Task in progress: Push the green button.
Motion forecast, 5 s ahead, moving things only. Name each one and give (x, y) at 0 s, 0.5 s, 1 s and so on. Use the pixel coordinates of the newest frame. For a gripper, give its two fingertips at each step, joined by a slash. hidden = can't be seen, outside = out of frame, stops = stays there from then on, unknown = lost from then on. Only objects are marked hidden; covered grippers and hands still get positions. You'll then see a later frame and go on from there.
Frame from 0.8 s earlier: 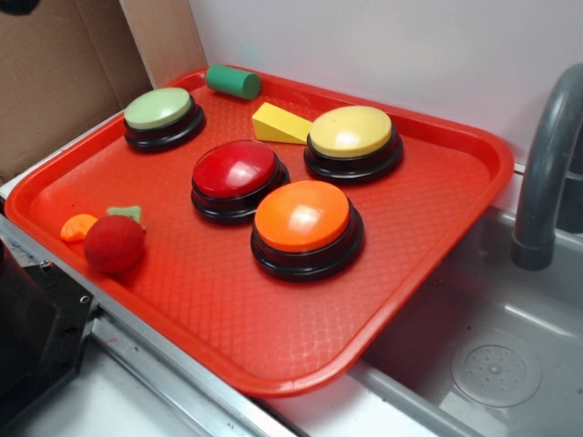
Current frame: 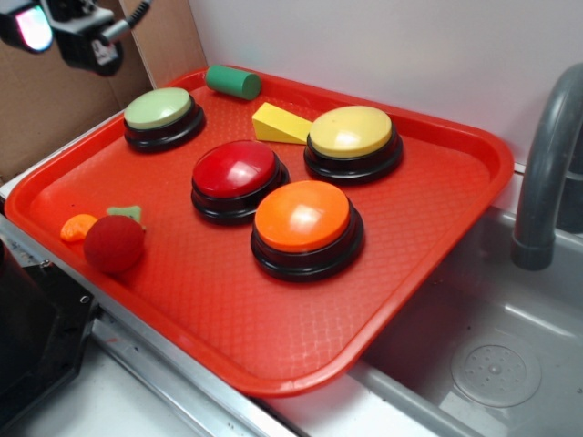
robot's right gripper: (39, 53)/(95, 70) (61, 48)/(110, 59) (65, 50)/(117, 55) (127, 65)/(191, 46) (108, 83)/(167, 63) (123, 107)/(179, 87) (127, 111)/(185, 98) (70, 64)/(133, 55) (59, 46)/(119, 41) (68, 38)/(122, 36) (77, 34)/(130, 34)

